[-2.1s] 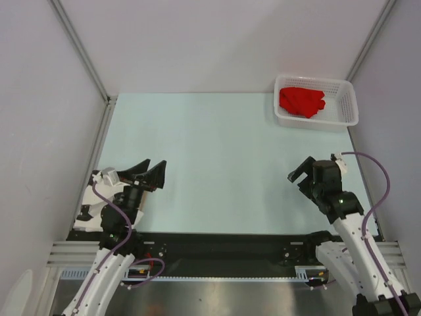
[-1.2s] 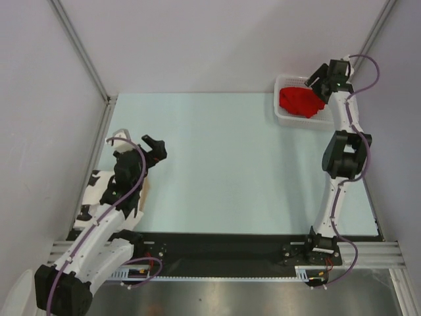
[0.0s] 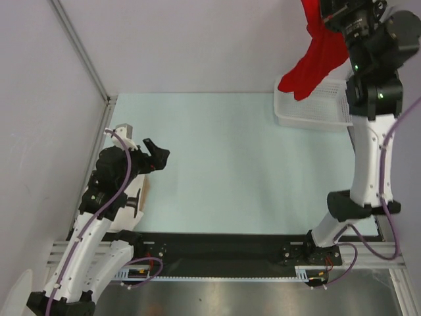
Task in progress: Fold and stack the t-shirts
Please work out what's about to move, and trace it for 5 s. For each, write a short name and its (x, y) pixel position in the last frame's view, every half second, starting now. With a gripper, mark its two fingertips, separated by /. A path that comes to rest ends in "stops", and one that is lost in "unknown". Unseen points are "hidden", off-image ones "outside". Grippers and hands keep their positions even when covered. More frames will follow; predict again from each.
red t-shirt: (317, 53) (263, 155) (251, 182) (251, 182) (251, 183) (238, 167) (214, 138) (192, 117) (202, 141) (196, 134) (227, 154)
robot's left gripper: (148, 154)/(168, 150) (150, 158)/(166, 156) (197, 181)/(212, 183) (224, 166)/(238, 169) (228, 170)/(234, 171) (209, 144)/(209, 144) (165, 103)/(165, 103) (147, 76)/(147, 76) (144, 93)/(144, 93) (154, 89)/(154, 89) (245, 172)/(251, 179)
robot's right gripper: outside (244, 125)/(260, 131) (265, 188)/(278, 193) (267, 192)/(277, 200) (266, 198)/(268, 199) (269, 182)/(269, 182) (269, 125)/(269, 125) (251, 85)/(251, 85) (262, 122)/(262, 122) (245, 95)/(245, 95) (290, 131)/(301, 140)

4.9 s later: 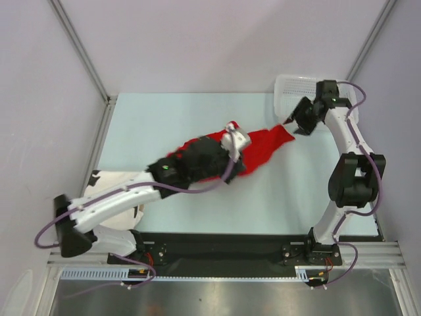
red t-shirt: (227, 153) (229, 164) stops
robot's left gripper: (243, 163)/(246, 167) (201, 141)/(217, 149) (174, 158)/(186, 156) (172, 164)/(179, 163) (171, 169)/(180, 166) (171, 169)/(178, 167) (172, 165)/(172, 165) (169, 151)/(169, 151) (171, 169)/(171, 169) stops
robot's right gripper: (284, 124)/(294, 132) (268, 159)/(280, 164) (239, 164)/(255, 168) (223, 161)/(235, 163) (223, 162)/(235, 164) (223, 162)/(235, 164) (219, 166)/(233, 166) (254, 167)/(255, 167) (262, 177)/(277, 182) (211, 162)/(227, 159) (232, 173)/(239, 171)

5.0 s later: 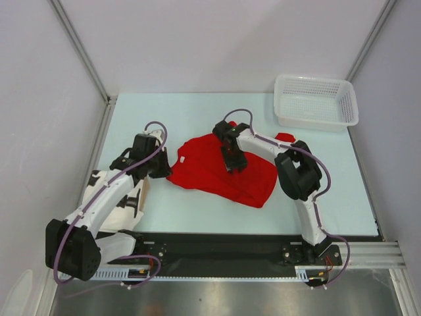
red t-shirt: (229, 165) (230, 165) (231, 166) (232, 166) (232, 166) (232, 166) (231, 166) (230, 154) (228, 135) (224, 149) (209, 181)
robot's left gripper: (172, 172)/(172, 172) (170, 171)/(170, 171) (170, 170)/(170, 170) (172, 170)/(172, 170) (172, 170)/(172, 170) (172, 170)/(172, 170) (171, 168)/(171, 168) (169, 133)/(169, 133) (141, 84)/(141, 84) (92, 67)/(92, 67) (52, 99)/(52, 99)
robot's right gripper: (233, 173)/(240, 171) (248, 179)/(248, 179) (272, 201)/(282, 208) (274, 194)/(282, 201) (271, 194)/(276, 199) (273, 201)/(276, 204) (279, 203)/(279, 203) (295, 154)/(295, 154) (336, 119)/(336, 119) (358, 112)/(358, 112) (386, 134)/(386, 134)

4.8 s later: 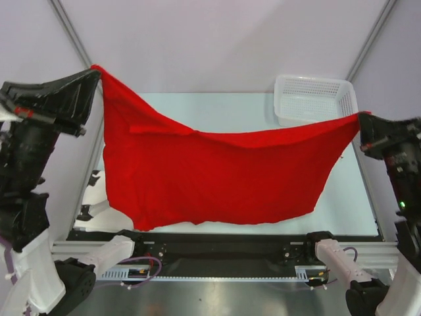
red t-shirt: (218, 169) (191, 206) (223, 177) (206, 191) (175, 215) (206, 203) (239, 190) (222, 169) (204, 149) (185, 128) (210, 158)
robot's left gripper: (93, 68)/(93, 68) outside (120, 7)/(120, 7) (51, 60)/(51, 60) outside (196, 73)/(196, 73) (203, 91)/(203, 91) (200, 83)/(200, 83) (175, 43)/(175, 43) (23, 67)/(23, 67) (123, 7)/(123, 7)
robot's right gripper: (365, 112)/(365, 112) (395, 155)/(395, 155) (351, 111)/(351, 111) (387, 124)/(387, 124) (403, 145)/(403, 145) (320, 126)/(320, 126) (305, 130)/(305, 130) (312, 122)/(312, 122) (313, 108)/(313, 108) (348, 101)/(348, 101) (309, 96)/(309, 96)

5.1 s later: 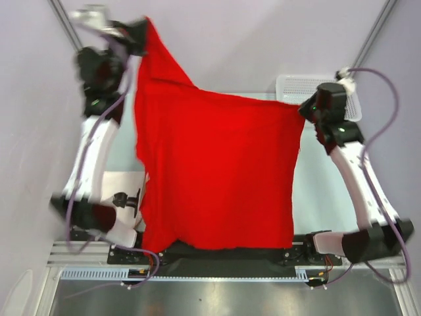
red t-shirt: (214, 163) (230, 172) (229, 168) (229, 169) (228, 168) (229, 176) (229, 180) stops
robot's left gripper: (147, 19)/(147, 19) (193, 88)/(193, 88) (193, 70)/(193, 70) (197, 79)/(197, 79) (185, 76)/(185, 76) (176, 113)/(176, 113) (169, 136)/(169, 136) (167, 156)/(169, 155) (163, 135)/(175, 131) (170, 123)/(178, 121) (174, 129)/(180, 127)
robot's right gripper: (305, 104)/(305, 104) (303, 129)/(303, 129) (305, 124)/(305, 124) (311, 129)/(311, 129) (304, 130)/(304, 130) (302, 140)/(302, 140) (302, 150)/(302, 150) (300, 156)/(303, 158) (299, 141)/(312, 148) (297, 142)/(307, 147) (298, 146)/(308, 151)

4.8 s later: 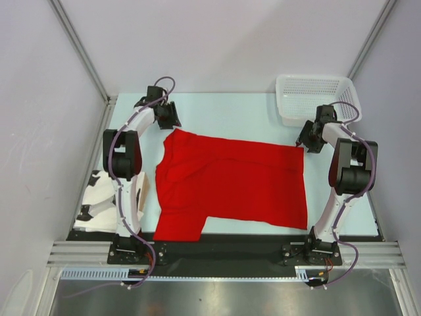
robot's left gripper: (173, 128)/(180, 125) (175, 130)/(178, 129) (175, 132)/(175, 132) (171, 128)/(172, 128) (157, 126)/(169, 121) (167, 165)/(177, 163) (165, 166)/(174, 163) (163, 165)/(173, 162) (162, 163)/(172, 160) (172, 172)/(182, 168) (182, 173)/(191, 169)
robot's right gripper: (298, 146)/(308, 151) (297, 146)/(306, 150) (299, 148)/(302, 149) (304, 146)/(304, 146) (301, 138)/(317, 146) (217, 150)/(228, 155) (193, 168)/(200, 172) (192, 165)/(196, 169) (184, 130)/(189, 137) (198, 137)/(206, 143) (202, 155)/(211, 160)

